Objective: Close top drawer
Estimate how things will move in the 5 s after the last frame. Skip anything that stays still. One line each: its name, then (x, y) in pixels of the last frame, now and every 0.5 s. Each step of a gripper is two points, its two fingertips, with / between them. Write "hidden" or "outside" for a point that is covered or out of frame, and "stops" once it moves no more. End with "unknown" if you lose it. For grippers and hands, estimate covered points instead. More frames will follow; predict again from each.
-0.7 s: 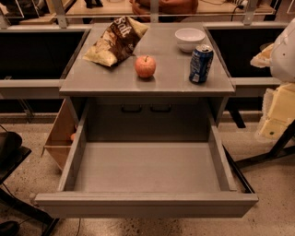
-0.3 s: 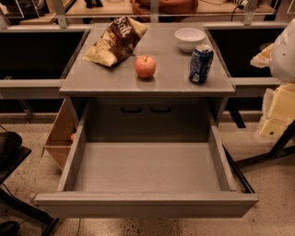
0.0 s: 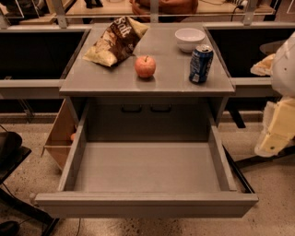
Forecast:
grey drawer: (147, 161) (147, 161) (147, 161) (147, 161) (147, 161) (147, 159) (147, 152) (147, 149) (147, 145) (148, 142) (148, 139)
robot gripper: (251, 71)/(258, 153) (246, 122)/(245, 177) (233, 178)/(230, 204) (218, 223)/(218, 228) (207, 222)/(206, 228) (196, 211)/(195, 217) (187, 192)/(185, 198) (185, 190)/(184, 195) (182, 185)/(181, 190) (178, 178)/(177, 183) (175, 171)/(174, 175)

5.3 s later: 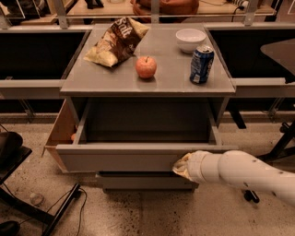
grey drawer: (147, 136) (146, 133) (146, 130) (147, 128) (147, 125) (147, 122) (146, 121) stops
robot gripper: (174, 165)/(173, 169) (172, 159)/(171, 162) (171, 154)/(170, 157) (171, 149)/(170, 153) (170, 144)/(169, 148) (168, 138)/(167, 142) (167, 135)/(166, 138) (167, 133)/(165, 138) (167, 132)/(164, 141) (167, 133)/(162, 147) (166, 134)/(165, 138)

